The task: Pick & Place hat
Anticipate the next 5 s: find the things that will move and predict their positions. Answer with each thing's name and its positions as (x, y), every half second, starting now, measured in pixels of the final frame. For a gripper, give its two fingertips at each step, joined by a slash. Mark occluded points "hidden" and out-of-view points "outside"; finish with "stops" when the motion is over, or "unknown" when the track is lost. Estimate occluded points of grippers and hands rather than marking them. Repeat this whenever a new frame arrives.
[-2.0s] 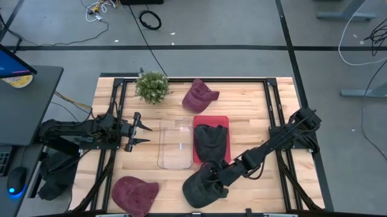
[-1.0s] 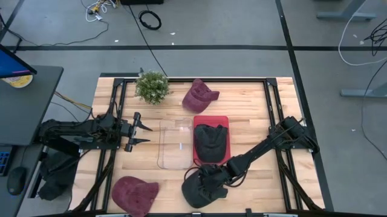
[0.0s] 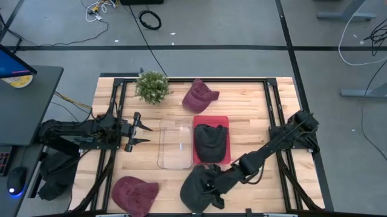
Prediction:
black cap: (200, 189) (204, 178) (209, 159) (213, 145) stops
robot's right gripper: (203, 193)/(203, 193) (209, 185)/(209, 185) (211, 164)/(211, 164) (218, 149)/(218, 149) (216, 149)/(216, 149) (214, 151)/(214, 151) (212, 150)/(212, 150) (212, 150)/(212, 147) (212, 151)/(211, 146) (208, 149)/(208, 144) (195, 141)/(195, 136)

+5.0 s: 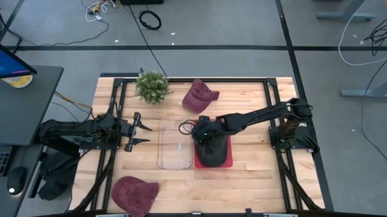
black cap: (211, 146) (212, 147) (213, 147) (215, 147) (218, 143) stops
robot's right gripper: (195, 141)/(195, 136) (199, 141)/(199, 136) (208, 137)/(209, 132) (227, 141)/(228, 136) (228, 136)/(229, 131) (225, 137)/(226, 133) (222, 135)/(223, 131) (215, 130)/(215, 126) (214, 128)/(215, 123) (214, 122)/(215, 118) (214, 118)/(216, 114)

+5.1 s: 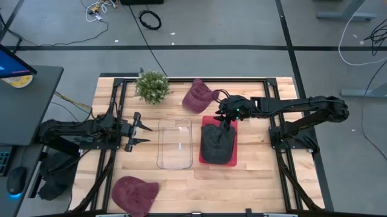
maroon cap: (199, 96) (199, 96) (199, 96) (199, 96) (199, 96) (199, 97) (191, 112) (180, 130) (176, 140) (175, 144) (177, 148)
robot's right gripper: (214, 118)/(216, 113) (208, 111)/(209, 106) (204, 107)/(206, 102) (205, 97)/(207, 93) (200, 96)/(202, 92) (200, 99)/(201, 98) (199, 96)/(199, 96) (187, 129)/(187, 129) (182, 143)/(182, 143) (183, 144)/(183, 144) (185, 147)/(183, 141)

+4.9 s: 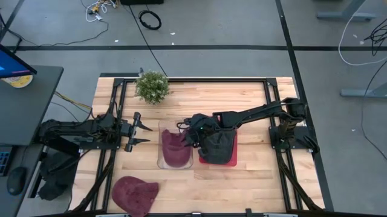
robot's left gripper: (153, 131)/(151, 140) (153, 131)/(151, 140) (153, 131)/(151, 140) (153, 130)/(151, 140) (153, 130)/(151, 139) (153, 128)/(151, 138) (153, 126)/(152, 134) (145, 121)/(141, 130) (129, 140)/(120, 149) (148, 172)/(141, 183) (144, 175)/(146, 186)
robot's right gripper: (184, 146)/(183, 142) (187, 141)/(185, 133) (191, 139)/(190, 131) (216, 130)/(215, 121) (248, 119)/(247, 110) (252, 121)/(252, 112) (242, 130)/(241, 121) stops

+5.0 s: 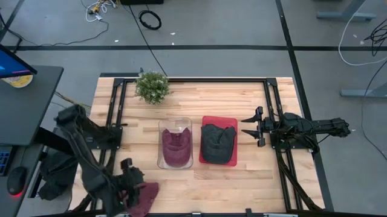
maroon cap: (135, 196) (135, 196) (136, 196) (139, 190) (145, 178) (161, 163) (173, 151) (174, 146) stops
robot's left gripper: (144, 175)/(146, 186) (133, 182)/(138, 190) (128, 188)/(133, 195) (132, 190)/(132, 190) (138, 175)/(138, 175) (156, 163)/(156, 164) (167, 141)/(167, 141) (170, 140)/(170, 140) (171, 144)/(171, 144) (173, 143)/(173, 143) (173, 139)/(173, 140)

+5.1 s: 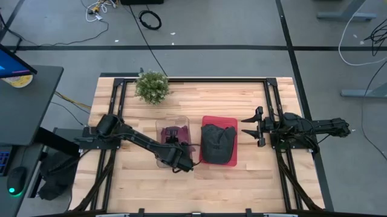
maroon cap: (175, 146) (177, 148) (182, 156) stops
maroon cap: (177, 146) (178, 149) (182, 156) stops
clear plastic container: (174, 142) (175, 144) (180, 153) (180, 153) (180, 152) stops
robot's left gripper: (173, 139)/(173, 141) (175, 141)/(174, 147) (180, 147)/(179, 154) (184, 145)/(184, 152) (196, 153)/(197, 160) (183, 154)/(184, 162) (191, 153)/(192, 160) (195, 152)/(196, 159) (196, 148)/(196, 156) (192, 141)/(192, 149) (180, 125)/(181, 134)

